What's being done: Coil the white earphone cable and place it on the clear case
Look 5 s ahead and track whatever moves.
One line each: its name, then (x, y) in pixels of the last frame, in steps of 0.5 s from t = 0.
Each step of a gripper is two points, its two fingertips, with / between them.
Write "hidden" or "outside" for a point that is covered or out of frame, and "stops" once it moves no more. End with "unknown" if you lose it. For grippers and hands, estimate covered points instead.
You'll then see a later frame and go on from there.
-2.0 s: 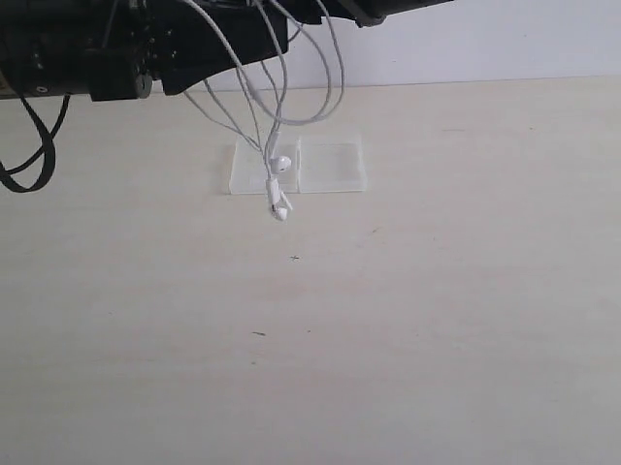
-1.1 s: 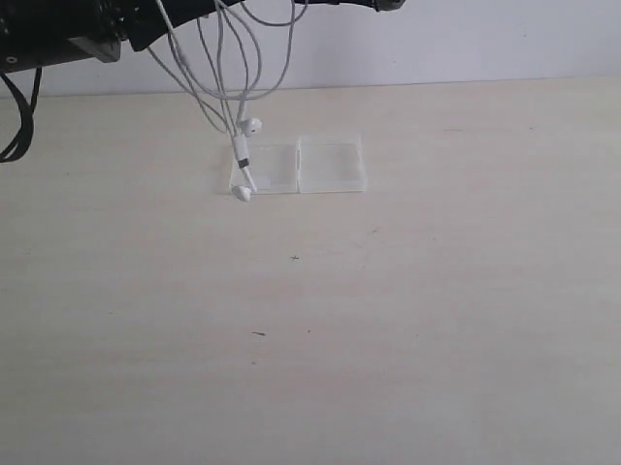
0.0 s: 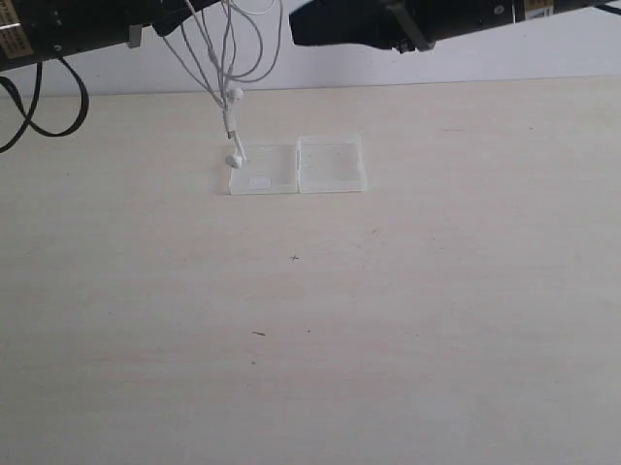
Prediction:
white earphone cable: (225, 60) (256, 50) (271, 48) (273, 80) (275, 110) (274, 133) (276, 144) (281, 146) (286, 149) (292, 153) (295, 152)
robot's left gripper: outside outside (282, 0)/(285, 1) (286, 41)/(289, 41) (282, 78)/(285, 78) (278, 107)/(281, 108) (277, 125)/(280, 125) (287, 117)/(289, 118) (292, 117)/(294, 119) (294, 128)/(297, 131) (295, 122)/(307, 135)
robot's right gripper: (290, 33)/(306, 32) (328, 99)/(328, 99) (359, 123)/(359, 123) (358, 121)/(358, 121) (357, 120)/(357, 120) (354, 121)/(354, 120) (352, 121)/(352, 121) (351, 122)/(351, 122) (351, 121)/(351, 121) (349, 122)/(349, 122) (346, 127)/(372, 110)

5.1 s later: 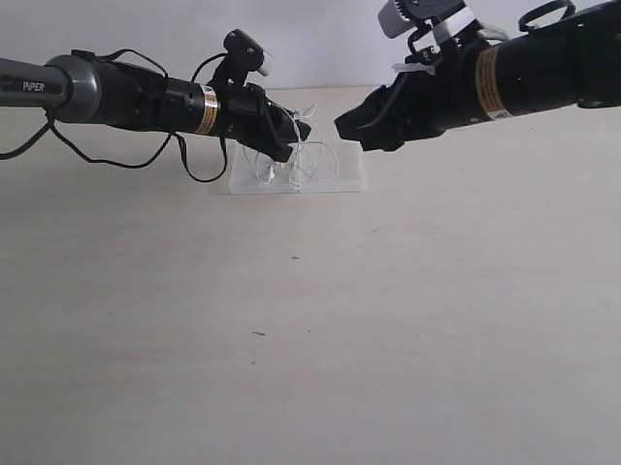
robot's left gripper: (295, 121)/(307, 134) (296, 127)/(307, 140) (297, 127)/(308, 140) (296, 128)/(310, 147) (293, 114)/(309, 136) (283, 76)/(310, 101) (261, 26)/(289, 34) (264, 20)/(288, 28) (265, 27)/(288, 37) (267, 37)/(287, 48) (264, 51)/(264, 51)
robot's right gripper: (338, 125)/(369, 104) (299, 152)/(327, 131) (297, 160)/(316, 147) (325, 147)/(326, 146) (337, 141)/(338, 141) (344, 140)/(345, 139) (344, 141)/(345, 141) (341, 143)/(342, 142) (327, 144)/(355, 129) (308, 123)/(342, 105) (382, 68)/(383, 68)

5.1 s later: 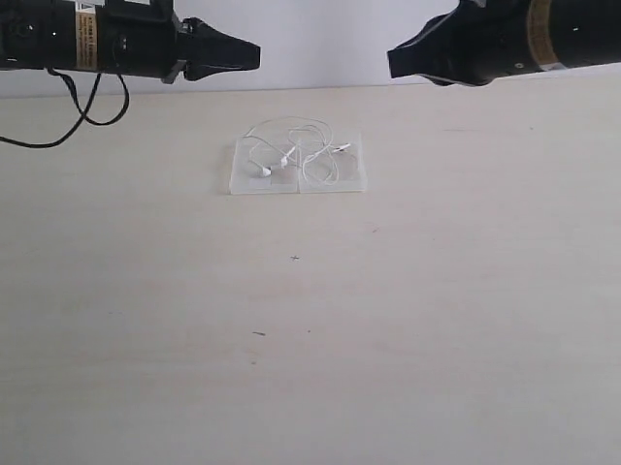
robot's left gripper: (264, 58)/(264, 58) (222, 43)/(223, 43) (98, 88)/(98, 88) outside outside outside outside outside outside outside outside
robot's right gripper: (397, 54)/(397, 54) (476, 31)/(477, 31) (564, 84)/(565, 84) (573, 84)/(573, 84) stops

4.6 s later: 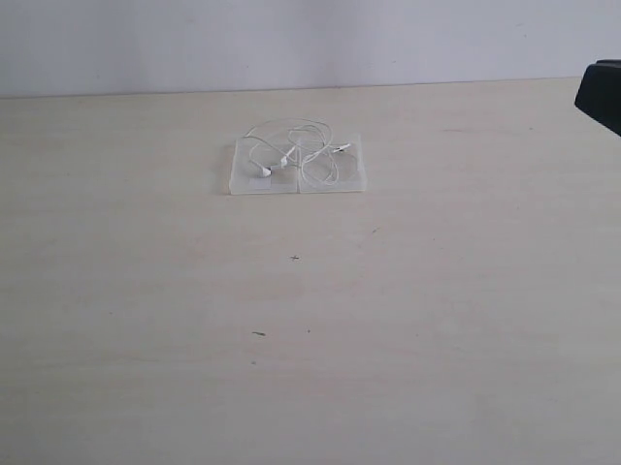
robot's right gripper: (574, 84)/(574, 84) (574, 84)/(574, 84) outside outside outside outside outside outside outside stops

